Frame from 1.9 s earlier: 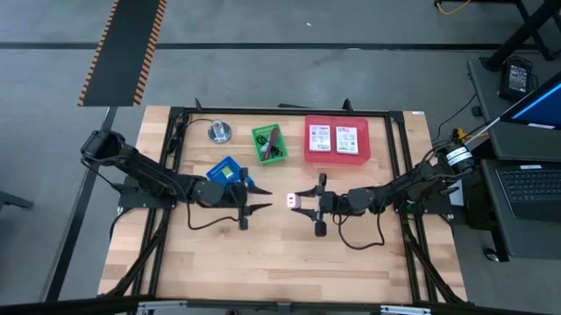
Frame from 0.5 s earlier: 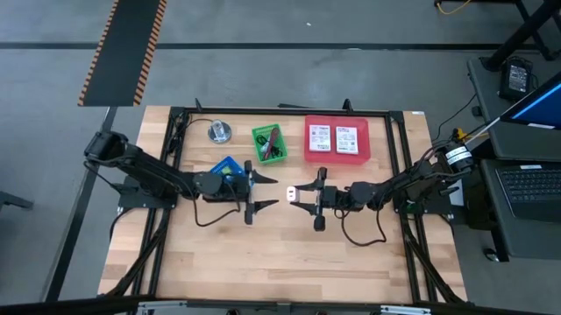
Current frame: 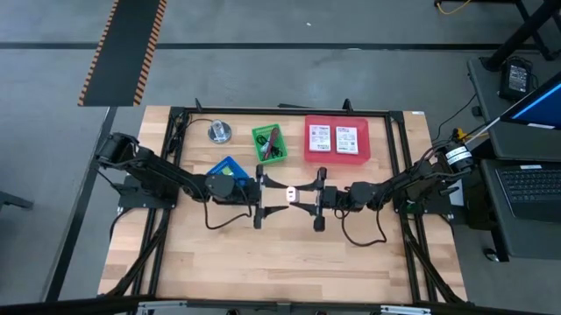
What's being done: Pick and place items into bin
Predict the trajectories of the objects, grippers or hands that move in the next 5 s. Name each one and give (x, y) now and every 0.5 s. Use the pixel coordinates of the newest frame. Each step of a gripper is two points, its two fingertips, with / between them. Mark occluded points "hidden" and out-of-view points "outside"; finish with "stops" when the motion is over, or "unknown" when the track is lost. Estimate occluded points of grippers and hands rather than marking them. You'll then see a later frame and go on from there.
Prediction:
pink USB charger: (293, 194) (293, 194) (293, 194) (293, 194) (293, 195) (292, 195) (282, 192) (261, 183) (245, 179) hidden hidden
robot's left gripper: (289, 188)/(289, 206) (290, 184)/(290, 202) (292, 185)/(292, 203) (295, 187)/(294, 205) (298, 187)/(298, 204) (298, 189)/(298, 202) (292, 187)/(292, 200) (271, 179)/(271, 191) (249, 172)/(253, 183) (238, 172)/(243, 182) (237, 177)/(242, 186)

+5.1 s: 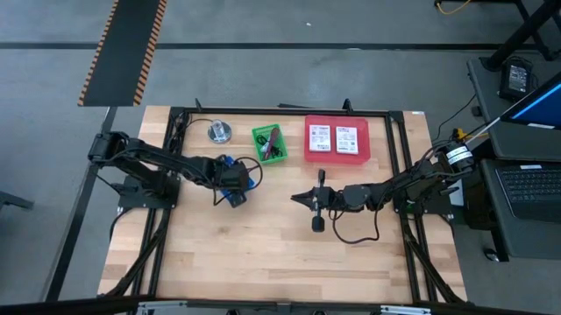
robot's left gripper: (238, 176)/(242, 186) (238, 177)/(242, 188) (238, 164)/(239, 168) (226, 184)/(226, 184) (220, 174)/(220, 174) (222, 169)/(222, 169) stops
robot's right gripper: (292, 198)/(292, 198) (292, 198)/(292, 198) (292, 198)/(292, 198) (292, 198)/(292, 198) (292, 197)/(292, 197) (300, 190)/(300, 190) (339, 171)/(339, 171) (345, 178)/(345, 178) (345, 178)/(345, 178) (346, 181)/(346, 181) (354, 195)/(354, 195)

